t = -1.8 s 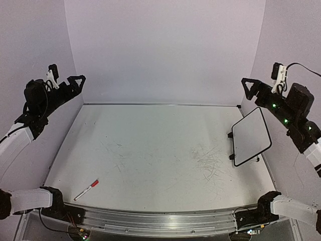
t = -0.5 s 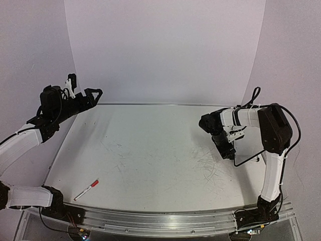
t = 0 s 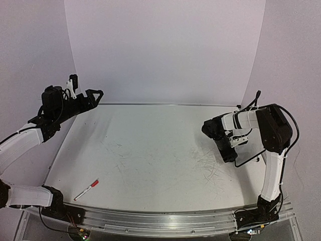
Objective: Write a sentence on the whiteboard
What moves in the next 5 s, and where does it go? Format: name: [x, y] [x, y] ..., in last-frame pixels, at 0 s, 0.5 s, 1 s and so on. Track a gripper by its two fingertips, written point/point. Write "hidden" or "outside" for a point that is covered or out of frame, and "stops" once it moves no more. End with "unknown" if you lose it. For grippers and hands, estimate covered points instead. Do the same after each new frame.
black-framed whiteboard: [252, 138] [253, 138] [253, 137] [244, 134] [219, 130] [193, 130] [173, 139] [169, 145] [171, 147] stops
robot's left gripper: [89, 99]/[102, 93] [89, 99]/[102, 93] [89, 99]/[102, 93] [90, 99]/[103, 94] [92, 103]/[105, 97] [95, 106]/[109, 101] [99, 109]/[113, 104] [103, 108]/[117, 103] [105, 108]/[119, 104] [104, 115]/[118, 111] [92, 159]/[111, 158]
robot's right gripper: [228, 150]/[233, 161] [230, 155]/[233, 163] [232, 157]/[233, 160] [232, 158]/[233, 160] [219, 158]/[221, 159] [199, 158]/[201, 158] [185, 163]/[187, 163] [191, 168]/[193, 168] [191, 168]/[198, 166] [196, 152]/[208, 148] [194, 141]/[208, 135]

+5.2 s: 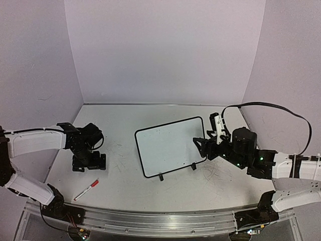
white marker: [86, 191] [86, 191] [89, 192] [94, 191] [102, 171] [122, 128] [142, 111] [157, 116] [171, 120] [175, 126] [187, 131]
red marker cap: [95, 183] [94, 184] hidden hidden hidden [126, 93] [136, 95] [152, 99] [166, 103] [169, 110] [179, 120]
robot's left gripper: [84, 170]/[104, 169] [83, 184]/[97, 184] [91, 186]/[97, 186] [96, 184]/[98, 184] [100, 170]/[102, 170] [110, 108]/[112, 107] [155, 108]/[156, 108] [165, 108]/[166, 108] [167, 107]/[168, 107] [158, 112]/[165, 111] [135, 110]/[147, 108]
robot's right gripper: [194, 139]/[207, 133] [203, 131]/[216, 125] [209, 126]/[224, 120] [205, 126]/[224, 119] [199, 130]/[219, 123] [185, 130]/[201, 123] [173, 131]/[181, 126] [172, 125]/[175, 125] [170, 123]/[170, 123] [174, 128]/[175, 127] [188, 137]/[189, 135]

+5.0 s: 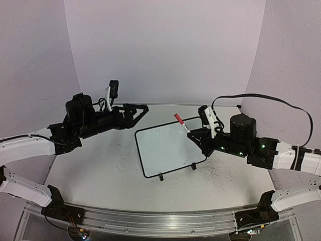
white marker: [188, 130] [185, 142] [184, 148] [184, 148] [184, 138] [183, 119] [187, 89] [188, 80] [188, 80] [189, 80] [193, 88]
red marker cap: [179, 119] [173, 133] [169, 140] [169, 141] [168, 133] [167, 117] [166, 92] [166, 84] [166, 85] [166, 86] [161, 96]
robot's left gripper: [136, 110]/[147, 109] [155, 122]/[166, 123] [168, 144]/[172, 145] [171, 143]/[173, 143] [172, 141]/[173, 141] [169, 113]/[169, 113] [170, 86]/[170, 86] [170, 83]/[170, 83] [170, 84]/[170, 84] [171, 85]/[170, 85] [167, 93]/[167, 93]
robot's right gripper: [188, 135]/[189, 133] [185, 149]/[185, 147] [183, 151]/[184, 149] [183, 151]/[184, 149] [181, 154]/[185, 144] [187, 127]/[199, 120] [178, 84]/[180, 87] [180, 79]/[180, 80] [177, 80]/[177, 80] [177, 79]/[177, 79] [182, 85]/[182, 86]

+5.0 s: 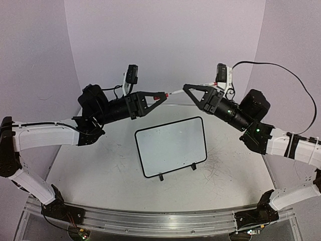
white marker: [193, 88] [218, 92] [245, 97] [246, 100] [240, 106] [237, 109] [235, 108] [242, 104] [239, 103] [228, 102] [205, 104]
red marker cap: [161, 96] hidden hidden hidden hidden hidden [104, 159] stops
robot's left gripper: [164, 95]/[164, 95] [112, 88]/[113, 87] [103, 144]/[105, 144] [104, 158]/[106, 158] [103, 158]/[106, 158] [100, 159]/[107, 159] [102, 143]/[116, 140] [110, 135]/[122, 132] [109, 136]/[123, 133] [113, 134]/[125, 131] [123, 136]/[130, 136]
robot's right gripper: [186, 86]/[186, 86] [239, 78]/[240, 78] [239, 95]/[240, 96] [239, 99]/[240, 99] [233, 105]/[235, 105] [230, 108]/[231, 108] [228, 107]/[229, 107] [235, 102]/[236, 102] [234, 104]/[236, 104] [228, 99]/[230, 99] [210, 105]/[211, 104]

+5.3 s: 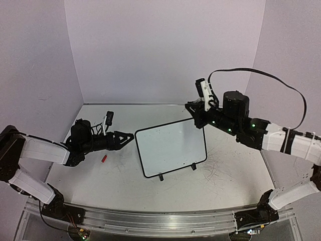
white marker: [192, 104] [173, 112] [163, 121] [154, 130] [150, 129] [148, 130] [148, 130] [147, 130] [148, 131] [149, 130] [153, 130]
robot's left gripper: [126, 136]/[133, 136] [134, 141]/[139, 141] [137, 139]/[139, 139] [139, 141]/[139, 142] stops
robot's right gripper: [186, 106]/[188, 105] [169, 110]/[170, 109] [157, 123]/[159, 121] [146, 131]/[148, 129] [143, 130]/[144, 129] [142, 131]/[144, 130] [141, 130]/[143, 129] [141, 132]/[143, 130] [142, 131]/[144, 130] [144, 129]/[146, 128] [148, 127]/[150, 126]

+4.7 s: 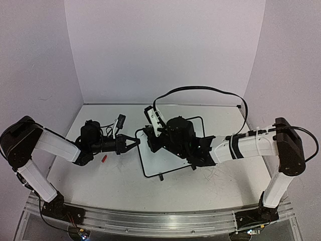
white marker: [150, 130] [156, 130] [151, 130] [151, 130] [150, 131] [151, 133] [152, 141] [154, 131] [152, 134] stops
robot's right gripper: [145, 129]/[147, 127] [150, 129]/[152, 128] [144, 131]/[145, 130] [144, 131]/[146, 130] [144, 130]/[146, 129] [144, 131]/[146, 129] [146, 140]/[147, 139] [147, 135]/[149, 134] stops

